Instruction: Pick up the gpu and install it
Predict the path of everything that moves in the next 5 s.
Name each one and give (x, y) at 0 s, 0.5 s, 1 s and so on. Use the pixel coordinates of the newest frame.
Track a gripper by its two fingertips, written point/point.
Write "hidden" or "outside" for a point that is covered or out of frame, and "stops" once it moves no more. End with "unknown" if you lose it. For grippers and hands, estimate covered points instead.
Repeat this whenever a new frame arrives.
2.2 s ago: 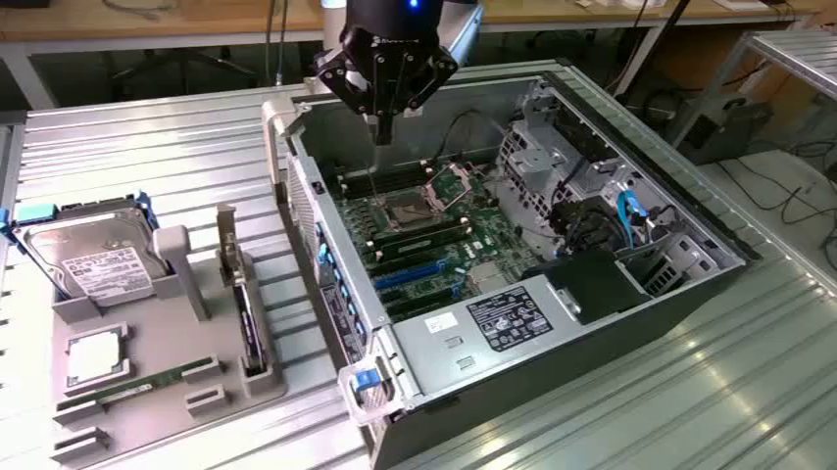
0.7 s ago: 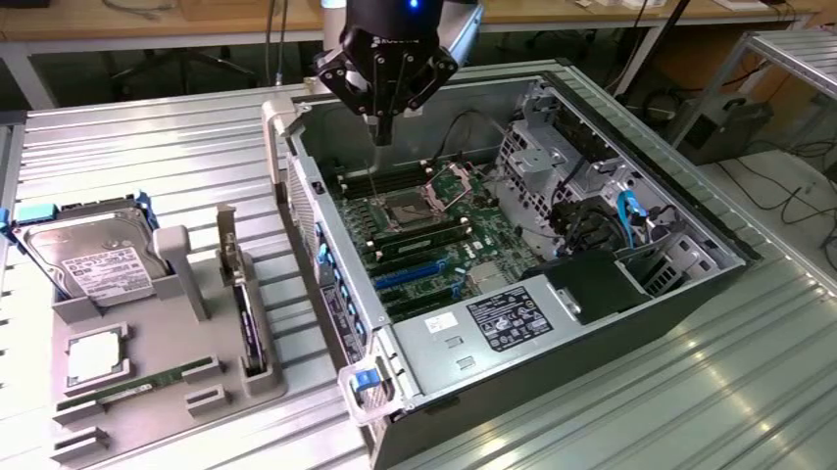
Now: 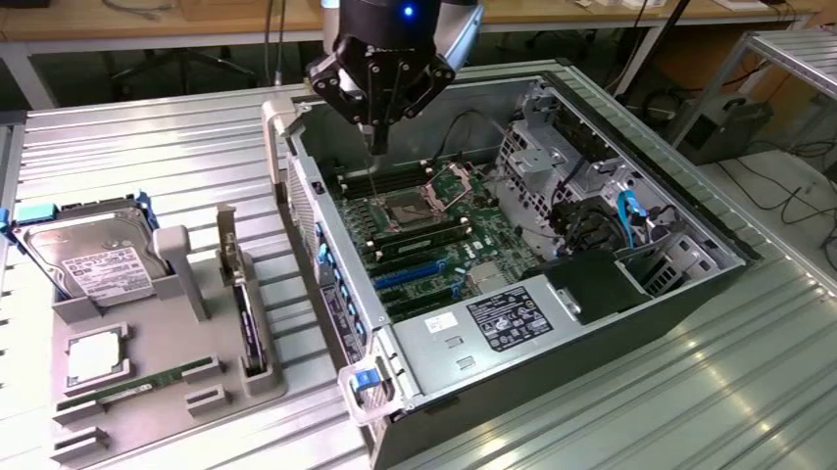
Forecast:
gripper: (377, 150)/(377, 150) (365, 160)/(364, 160) (347, 172)/(347, 172) (329, 180)/(328, 180) (305, 189)/(304, 189) (275, 197)/(275, 197) (243, 208)/(242, 208) (226, 218)/(225, 218) stops

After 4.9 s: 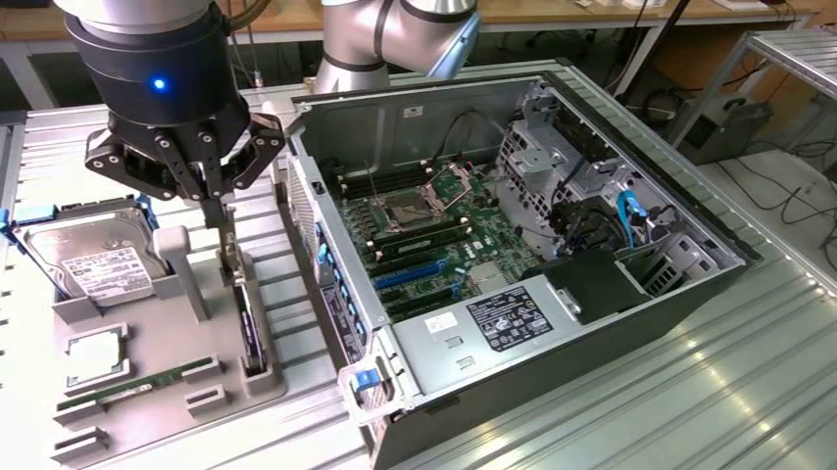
gripper: (221, 222)/(220, 222) (223, 222)/(218, 223) (242, 223)/(201, 231) (246, 241)/(206, 248) (253, 267)/(215, 276) (257, 274)/(220, 282) (260, 281)/(224, 289) (262, 287)/(226, 295) (263, 293)/(228, 301) (264, 297)/(230, 305) (264, 300)/(231, 308)

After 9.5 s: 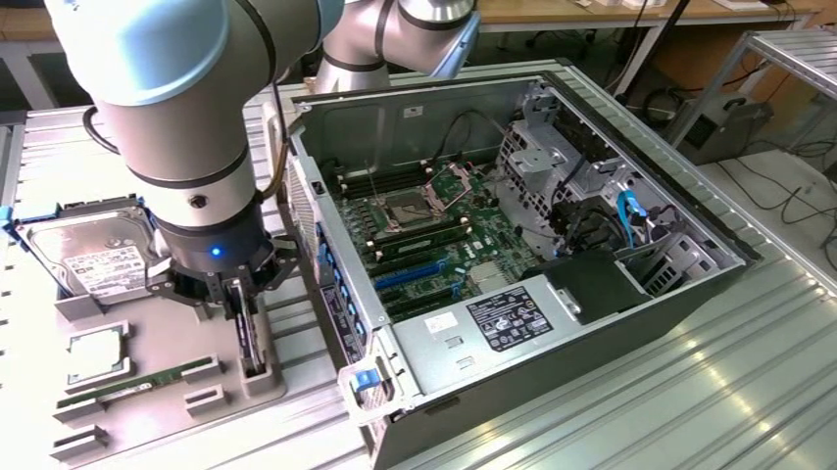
graphics card with metal bracket: (242, 302) (242, 301) (243, 301) (243, 300) (241, 295) (239, 289) (235, 275) (231, 259) (228, 242) (227, 211) (226, 192)
gripper: (255, 309)/(238, 313) (254, 308)/(238, 313) (254, 308)/(238, 313) (254, 307)/(237, 312) (252, 302)/(236, 307) (250, 296)/(234, 300) (247, 283)/(230, 288) (243, 267)/(224, 272) (239, 252)/(219, 256) (236, 229)/(216, 233) (244, 199)/(223, 204)

